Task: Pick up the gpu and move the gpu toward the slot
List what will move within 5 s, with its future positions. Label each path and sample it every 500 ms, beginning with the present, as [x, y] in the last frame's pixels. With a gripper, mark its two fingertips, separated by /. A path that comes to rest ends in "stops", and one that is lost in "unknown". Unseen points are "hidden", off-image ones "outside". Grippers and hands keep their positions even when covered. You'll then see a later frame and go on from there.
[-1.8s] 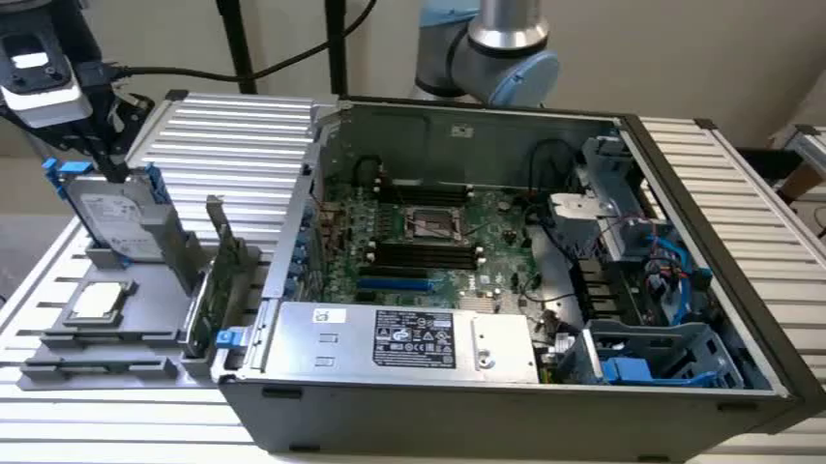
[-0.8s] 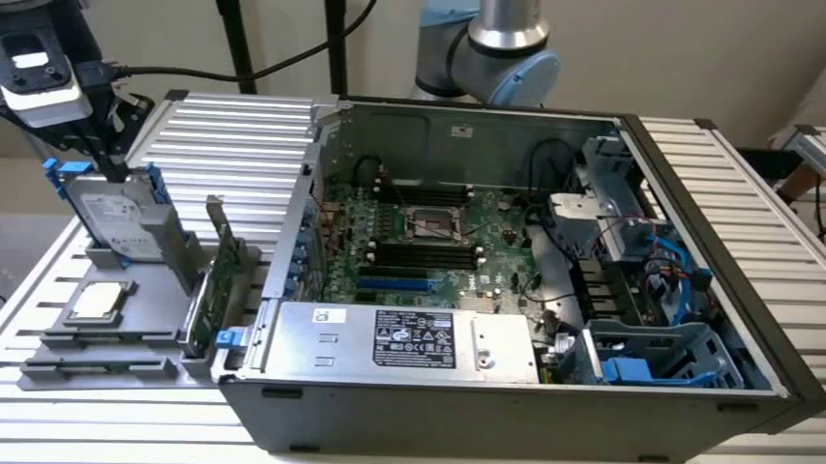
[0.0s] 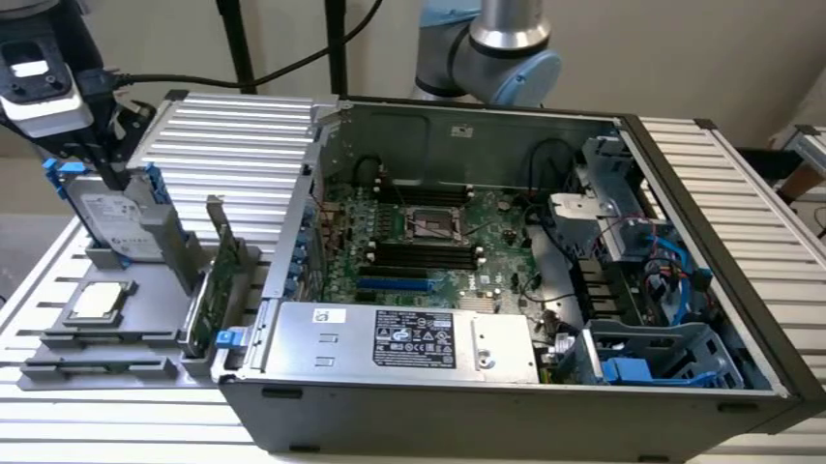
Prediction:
black two-finger gripper: [114, 188]/[124, 187] [126, 197]/[136, 195] [138, 205]/[148, 204] [148, 213]/[158, 212] [158, 222]/[168, 220] [168, 230]/[178, 228] [178, 238]/[188, 236] [172, 239]/[195, 237] [165, 239]/[201, 238] [159, 240]/[208, 240] [159, 245]/[210, 244]

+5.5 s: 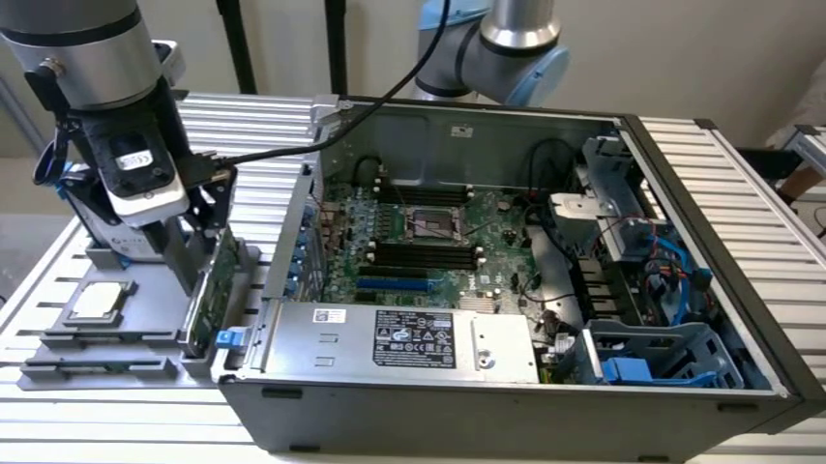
black two-finger gripper: [160, 251]/[212, 250] [159, 258]/[210, 256] [160, 264]/[212, 262] [163, 269]/[214, 268] [167, 275]/[218, 274] [170, 280]/[220, 279] [174, 285]/[223, 284] [176, 289]/[225, 287] stops

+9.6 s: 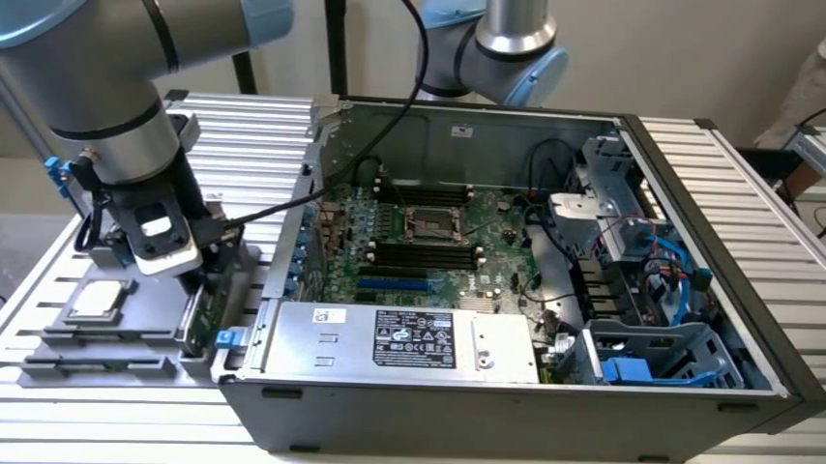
green graphics card: [209, 289] [207, 288] [204, 287] [203, 286] [199, 281] [194, 274] [187, 264] [183, 254] [182, 244] [186, 233] [197, 218]
black two-finger gripper: [192, 293]/[210, 291] [189, 291]/[208, 290] [186, 289]/[206, 288] [185, 287]/[204, 286] [181, 281]/[200, 280] [176, 272]/[196, 271] [170, 260]/[191, 259] [167, 245]/[189, 244] [168, 231]/[190, 231] [171, 214]/[194, 214] [181, 196]/[205, 196]

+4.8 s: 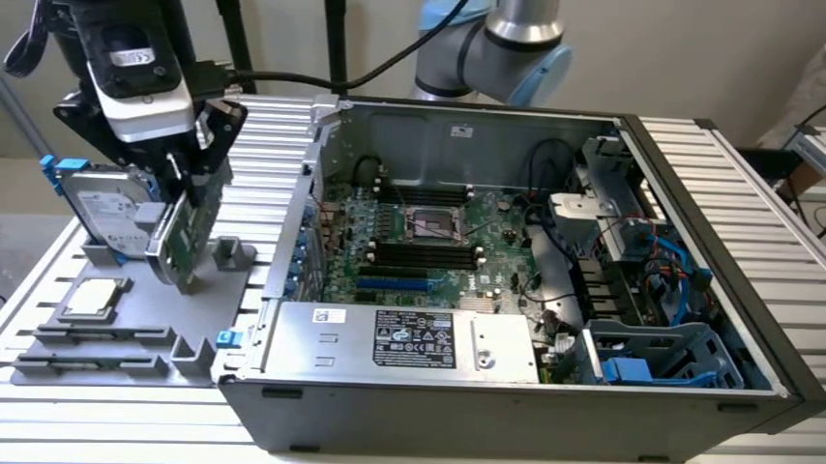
green graphics card: [190, 226] [209, 208] [230, 195] [255, 189] [279, 183] [302, 181] [325, 182] [355, 182] [385, 181] [417, 179] [438, 179]
black two-finger gripper: [173, 204]/[197, 204] [192, 184]/[217, 185] [214, 170]/[239, 171] [241, 162]/[266, 164] [267, 155]/[293, 157] [292, 153]/[318, 155] [317, 154]/[343, 156] [346, 155]/[372, 158] [376, 156]/[401, 159] [407, 157]/[432, 160] [428, 159]/[452, 160]

